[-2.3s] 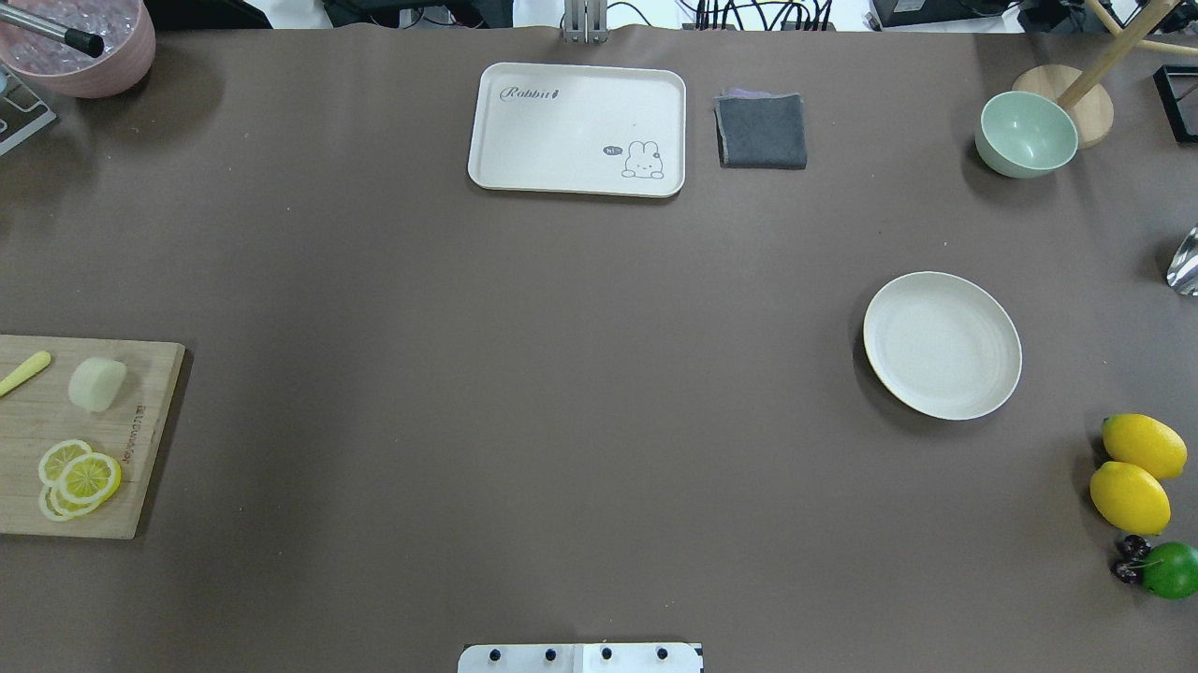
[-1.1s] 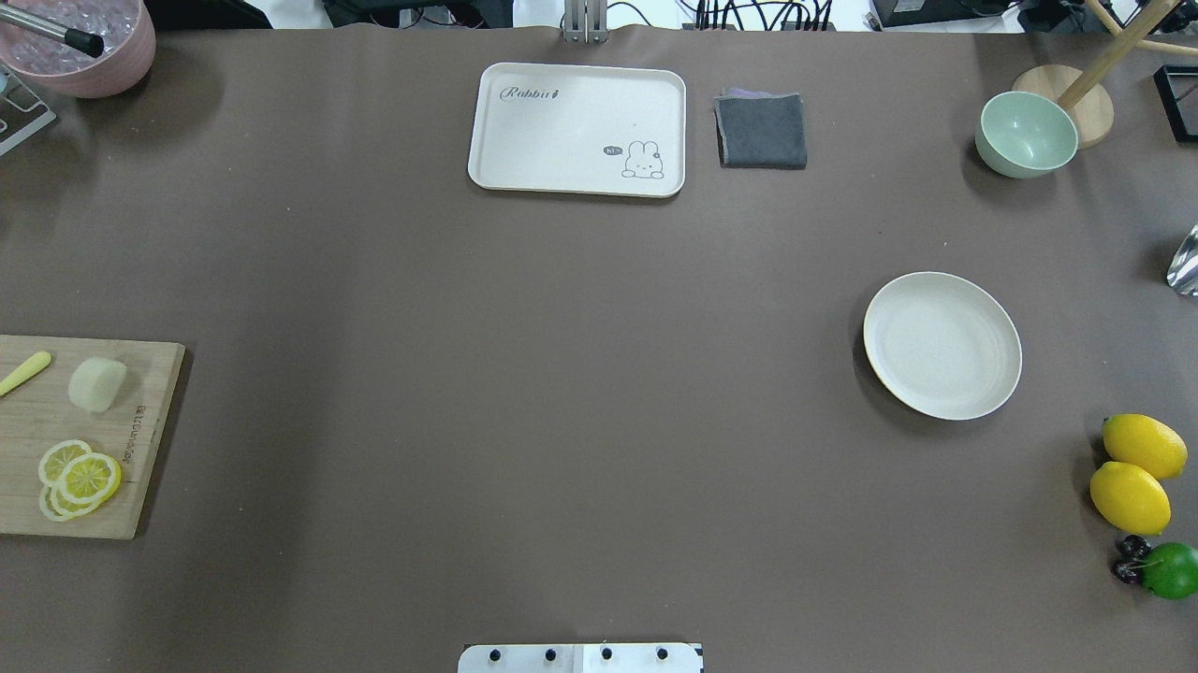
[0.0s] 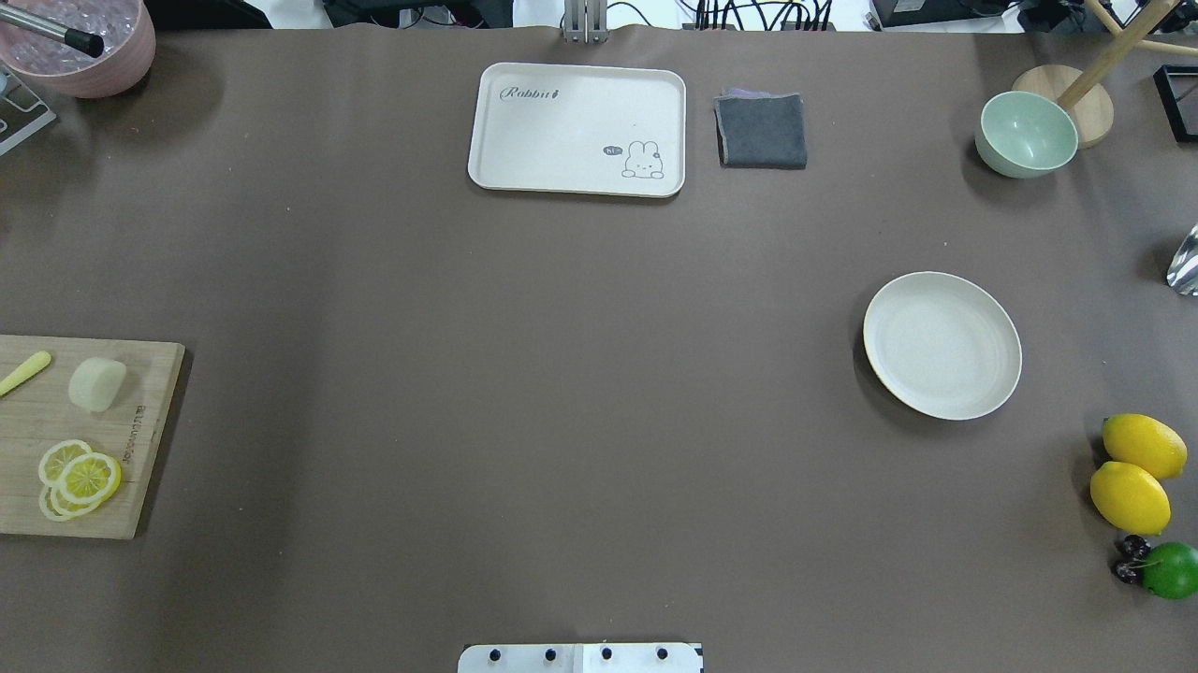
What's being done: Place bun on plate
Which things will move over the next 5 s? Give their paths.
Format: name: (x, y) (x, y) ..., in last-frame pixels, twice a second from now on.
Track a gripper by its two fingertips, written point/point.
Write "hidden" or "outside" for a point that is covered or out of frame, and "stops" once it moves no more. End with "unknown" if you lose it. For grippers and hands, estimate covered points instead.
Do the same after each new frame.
round white plate: (942, 346) (942, 346) (942, 346) (942, 346) (942, 346) (942, 346) (942, 346) (934, 342) (897, 324) (860, 306) (711, 320)
robot's right gripper: outside outside outside (1148, 312)/outside (1060, 326)/(1120, 320) (1020, 317)/(1068, 314) (989, 317)/(1038, 315) (984, 331)/(1024, 329) (992, 336)/(1000, 336) (936, 309)/(940, 310) (771, 326)/(775, 327)

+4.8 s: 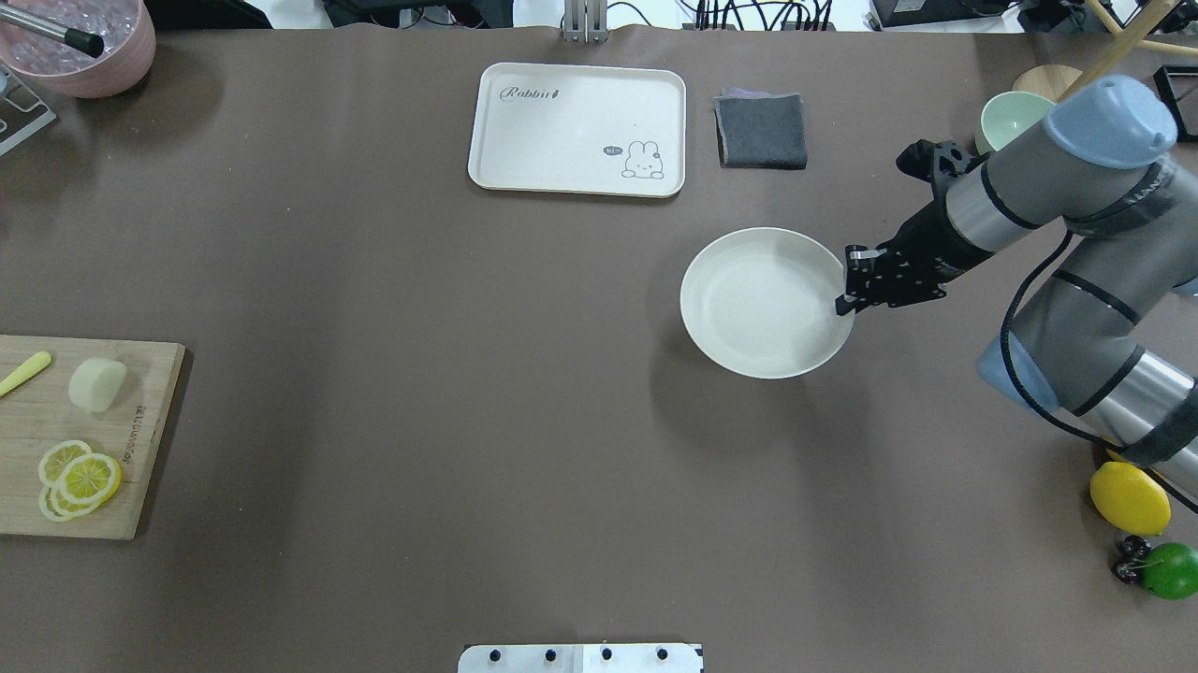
round white plate: (767, 303) (633, 345) (595, 361) stops
pale steamed bun: (97, 383) (97, 383) (97, 383) (97, 383) (99, 384) (110, 379) (181, 356) (365, 329) (525, 353) (576, 372) (588, 381)
robot's left gripper: outside outside/(11, 313) (41, 341)/(106, 351) (73, 362)/(125, 373) (90, 373)/(123, 380) (107, 375)/(118, 377) (162, 344)/(169, 345) (367, 314)/(375, 314) (531, 349)/(542, 349) (575, 365)/(587, 365) (574, 373)/(602, 372)
robot's right gripper: (832, 311)/(835, 312) (702, 355)/(705, 356) (666, 369)/(670, 370) (661, 367)/(664, 368) (661, 366)/(666, 367) (641, 351)/(693, 365) (659, 315)/(723, 338) (794, 273)/(856, 290) (969, 278)/(1031, 281) (1035, 290)/(1097, 287) (1035, 289)/(1097, 286)

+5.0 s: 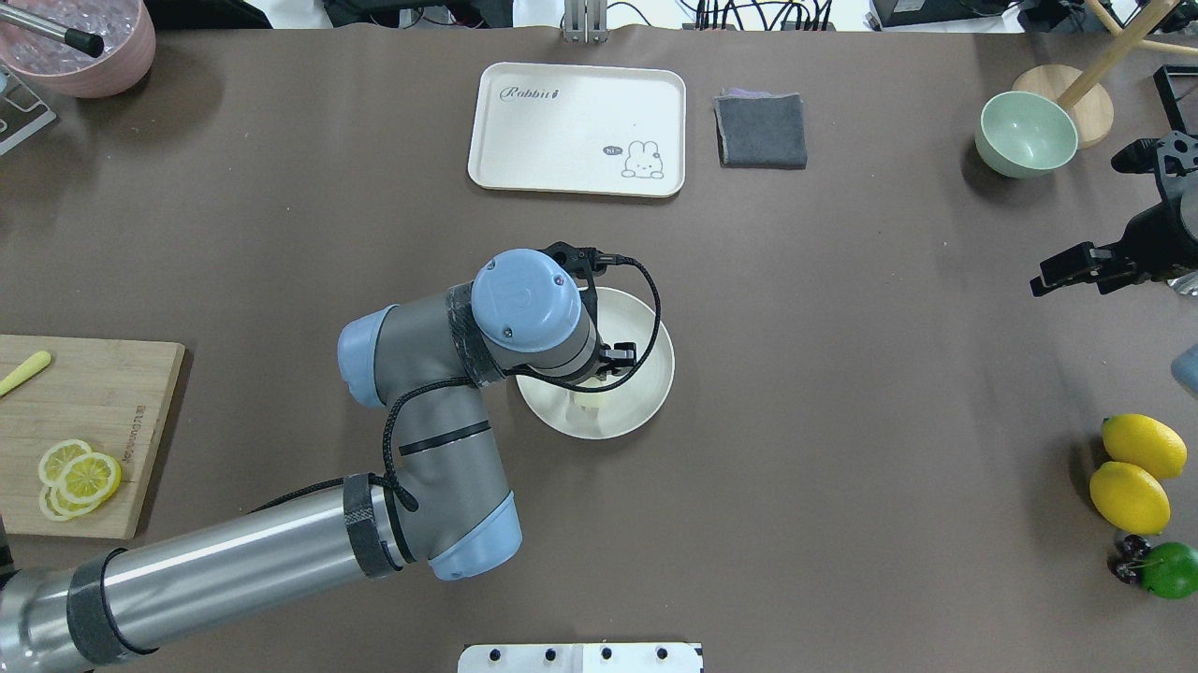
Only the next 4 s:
robot's left gripper: (575, 373)/(600, 373) (556, 369)/(623, 367) (510, 324)/(582, 321) (299, 239)/(376, 253) outside/(37, 220) outside outside outside outside
robot's right gripper: (1035, 289)/(1097, 286) (1032, 287)/(1094, 284) (1057, 270)/(1120, 269) (1191, 232)/outside outside outside outside outside outside

